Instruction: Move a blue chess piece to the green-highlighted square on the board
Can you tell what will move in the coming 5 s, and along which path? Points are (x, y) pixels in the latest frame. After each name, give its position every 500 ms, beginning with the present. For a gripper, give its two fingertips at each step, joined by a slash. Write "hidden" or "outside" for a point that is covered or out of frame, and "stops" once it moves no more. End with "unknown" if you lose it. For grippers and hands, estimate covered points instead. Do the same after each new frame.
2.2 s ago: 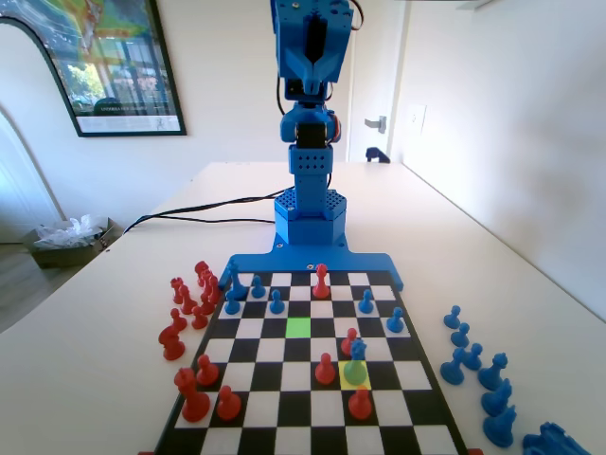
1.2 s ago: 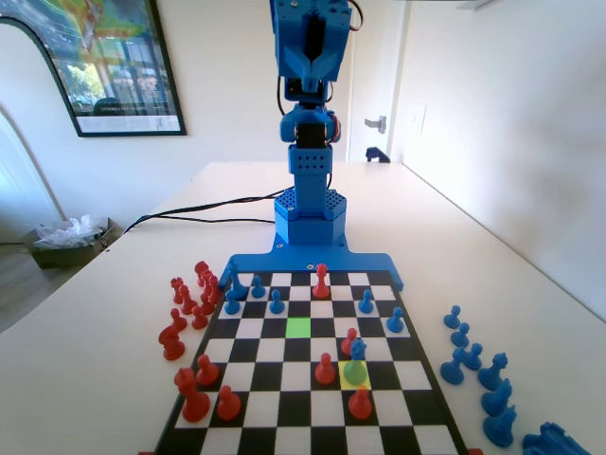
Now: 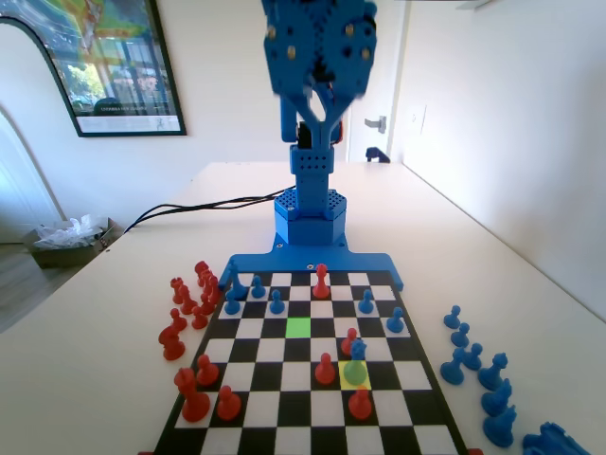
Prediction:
gripper: (314, 187)/(314, 187) (349, 259)/(350, 259) (355, 326)/(372, 326) (357, 348)/(374, 348) (356, 363)/(374, 364) (356, 363)/(373, 363) (355, 372)/(371, 372) (352, 375)/(367, 376) (351, 378)/(366, 378) (354, 376)/(363, 376) (351, 373)/(357, 373)

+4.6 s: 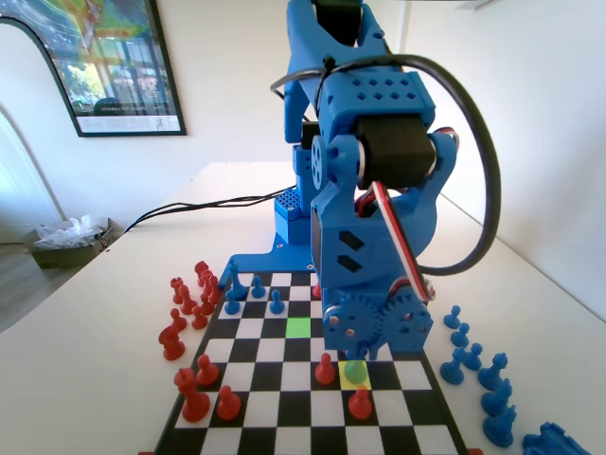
blue chess queen: (357, 362) (356, 353) (349, 316) (318, 301) (297, 303) (296, 309) (298, 314) stops
gripper: (354, 379)/(363, 379) (350, 368)/(356, 368) (340, 328)/(347, 328) (311, 305)/(316, 305) (290, 317)/(295, 318) (293, 326)/(298, 326) (295, 328)/(300, 328) (292, 333)/(298, 333) (295, 331)/(301, 331) (298, 334)/(313, 334) (296, 324)/(313, 325)

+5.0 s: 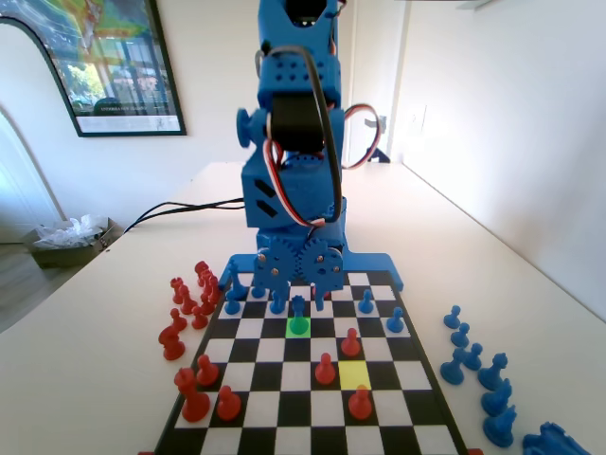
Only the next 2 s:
gripper: (296, 324)/(313, 325) (302, 270)/(302, 270) (315, 151)/(315, 151) (318, 134)/(318, 134) (306, 123)/(310, 123)

